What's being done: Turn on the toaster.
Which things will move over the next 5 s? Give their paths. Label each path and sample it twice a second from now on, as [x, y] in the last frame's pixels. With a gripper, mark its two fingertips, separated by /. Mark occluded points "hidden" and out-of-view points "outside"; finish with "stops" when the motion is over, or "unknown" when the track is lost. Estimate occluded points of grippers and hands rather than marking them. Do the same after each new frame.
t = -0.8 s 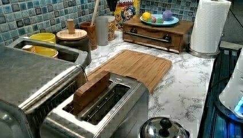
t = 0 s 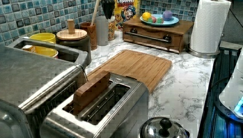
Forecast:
brown wooden toast slice: [92, 96] [92, 96] [92, 96] [92, 96] [92, 96] [92, 96] [92, 96] [92, 99] [92, 102] [92, 106] [91, 107]
black robot gripper: [108, 19]/[110, 18] [109, 36]/[111, 35] [112, 52]/[114, 51] [129, 60]/[131, 59] [132, 64]/[134, 63] [132, 68]/[134, 67] [132, 72]/[134, 71] [131, 78]/[133, 76] [130, 84]/[132, 82] [130, 90]/[132, 88] [129, 92]/[131, 91]

